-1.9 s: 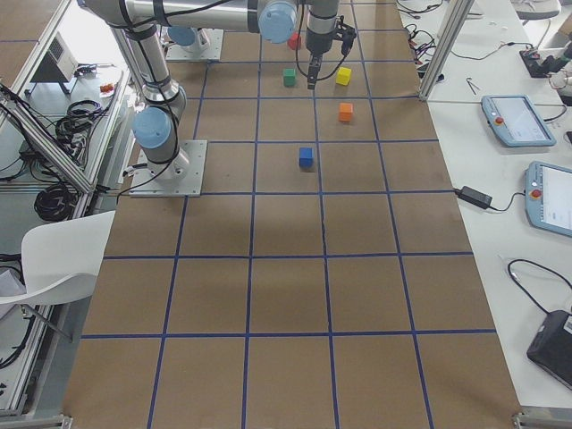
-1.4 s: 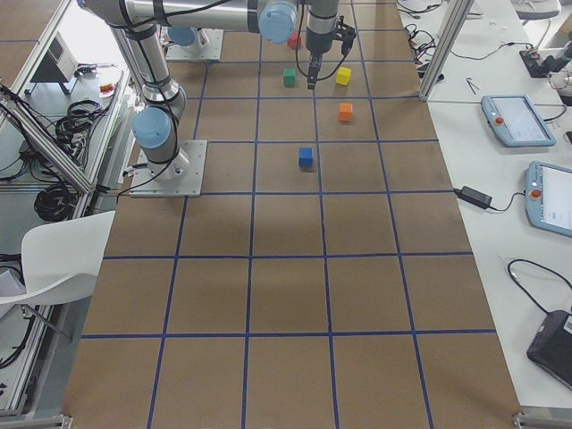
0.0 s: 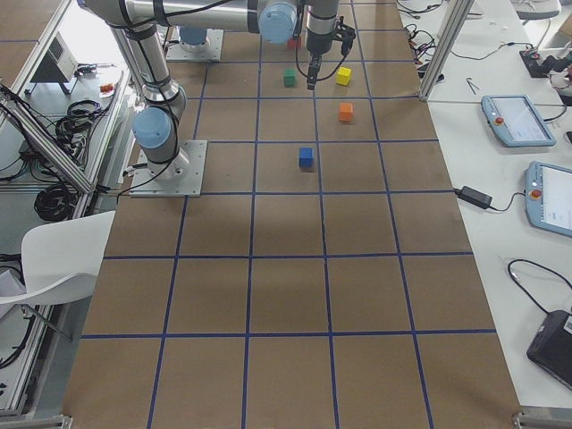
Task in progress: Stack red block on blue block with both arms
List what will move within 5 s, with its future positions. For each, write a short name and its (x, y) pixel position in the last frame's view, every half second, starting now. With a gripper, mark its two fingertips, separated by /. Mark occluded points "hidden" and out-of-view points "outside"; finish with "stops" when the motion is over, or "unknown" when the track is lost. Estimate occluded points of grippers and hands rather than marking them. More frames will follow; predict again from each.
red block: (294, 41) (294, 41) hidden hidden hidden (307, 88) (306, 93) (305, 98) stops
left gripper: (293, 45)/(293, 38) (295, 45)/(295, 38) (304, 44)/(304, 37) (310, 50)/(310, 43) (308, 74)/(308, 67) (308, 85)/(308, 78) (308, 75)/(308, 67) (308, 65)/(308, 55) outside outside outside
right gripper: (311, 89)/(311, 80) (309, 90)/(309, 80) (309, 90)/(309, 80) (309, 90)/(309, 80) (309, 90)/(309, 80) (308, 89)/(308, 79) (307, 88)/(308, 78) (307, 87)/(307, 77) (304, 90)/(305, 80) (302, 93)/(303, 83) (301, 96)/(302, 87)

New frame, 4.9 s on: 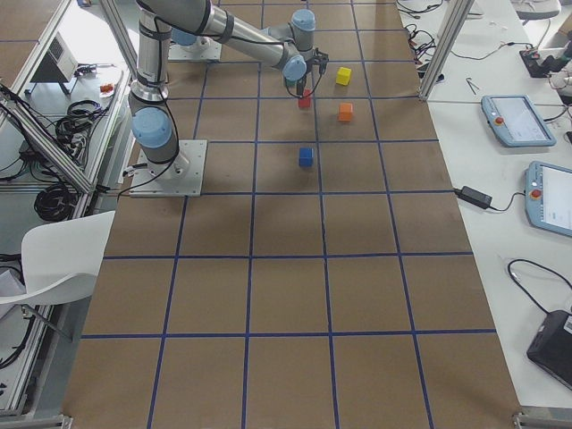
red block: (305, 98) (305, 99) (305, 101) (305, 112) (307, 122) (311, 132) (315, 141) (313, 145) (311, 148) (307, 148) (306, 148)
right gripper: (300, 96)/(301, 86) (302, 99)/(303, 90) (303, 103)/(304, 96) (304, 114)/(305, 107) (306, 125)/(308, 117) (311, 135)/(312, 127) (316, 145)/(316, 137) (313, 148)/(314, 140) (310, 150)/(311, 142) stops

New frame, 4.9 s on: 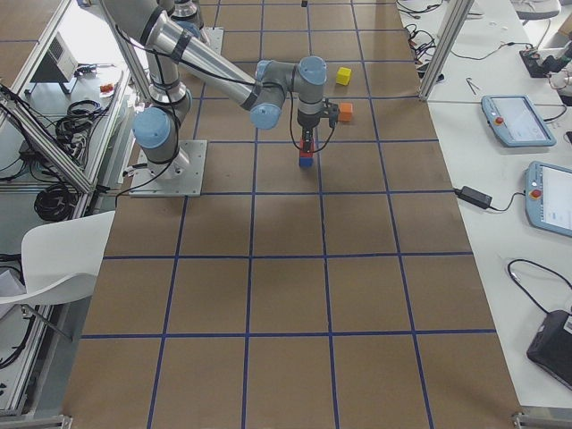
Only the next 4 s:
right gripper: (307, 152)/(307, 142) (315, 144)/(315, 133) (323, 133)/(323, 122) (320, 97)/(321, 87) (318, 87)/(319, 77) (316, 85)/(317, 75) stops

